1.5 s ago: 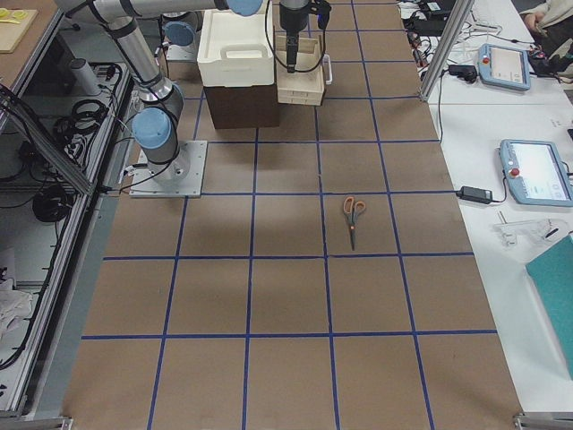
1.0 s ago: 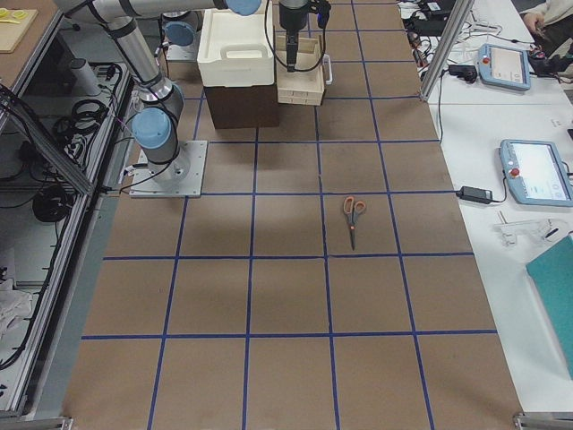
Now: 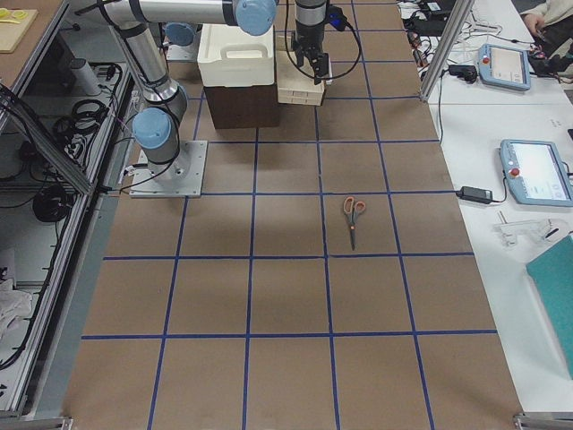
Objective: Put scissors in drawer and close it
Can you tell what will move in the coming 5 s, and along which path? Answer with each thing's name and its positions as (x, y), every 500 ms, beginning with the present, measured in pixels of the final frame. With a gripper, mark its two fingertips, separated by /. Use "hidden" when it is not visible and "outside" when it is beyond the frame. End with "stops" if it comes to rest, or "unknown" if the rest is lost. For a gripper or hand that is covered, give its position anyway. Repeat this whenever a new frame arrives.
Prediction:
robot's right gripper: (301, 66)/(316, 82) (313, 105)/(336, 119) (331, 153)/(358, 162) (339, 183)/(366, 190) (342, 205)/(369, 211) (343, 215)/(368, 219) (345, 220)/(369, 224) (345, 222)/(366, 225) (345, 222)/(365, 225) (344, 223)/(364, 225) (347, 225)/(359, 226)

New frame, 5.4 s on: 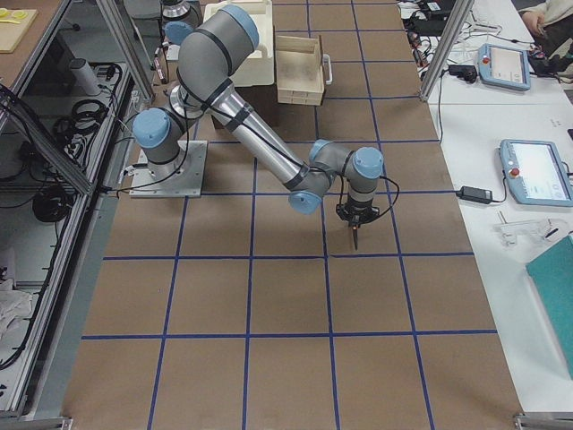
orange-handled scissors: (355, 216) (361, 193) (352, 149) (342, 101) (332, 78) (322, 55) (319, 53) (316, 50) (313, 53) (309, 60) (306, 64)
robot's right gripper: (350, 225)/(358, 226) (357, 204)/(366, 204) (353, 156)/(362, 157) (340, 111)/(349, 111) (328, 76)/(337, 76) (321, 61)/(328, 61) (314, 55)/(321, 55) (312, 54)/(319, 53) (309, 61)/(316, 60) (305, 64)/(312, 64) (302, 68)/(309, 68)

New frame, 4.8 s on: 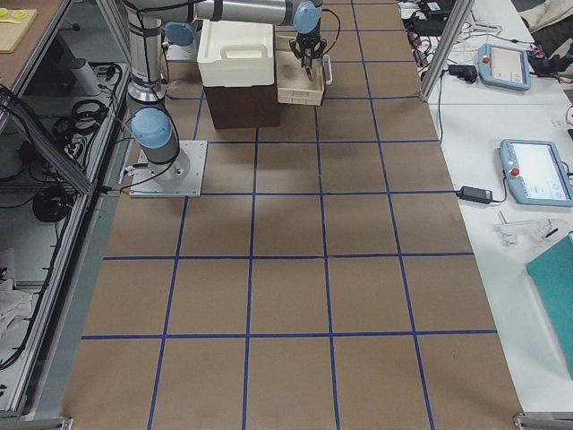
orange-handled scissors: (306, 63) (305, 66) (304, 69) (303, 72) (303, 72) (303, 72) (303, 72) (303, 72) (303, 72) (302, 72) (298, 71)
robot's left gripper: outside outside outside outside outside/(312, 6) (303, 26)/(320, 34) (313, 27)/(326, 37) (333, 34)/(340, 46) (341, 49)/(345, 61) (336, 62)/(338, 75) (327, 65)/(330, 78)
robot's right gripper: (303, 66)/(310, 66) (299, 68)/(307, 68) (296, 59)/(319, 60) (312, 54)/(334, 60) (320, 52)/(334, 66) (318, 59)/(322, 77) (311, 58)/(311, 77) (309, 59)/(310, 78) stops

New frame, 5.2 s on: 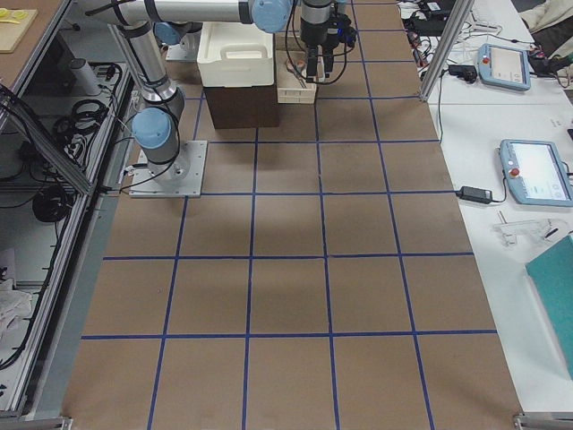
wooden drawer with white handle: (293, 70) (276, 69) (260, 69) (255, 69) stops
robot's left gripper: (321, 62)/(323, 76) (303, 62)/(303, 77) (287, 58)/(286, 72) (289, 55)/(288, 69) (307, 33)/(307, 46) outside/(292, 12) outside outside stops

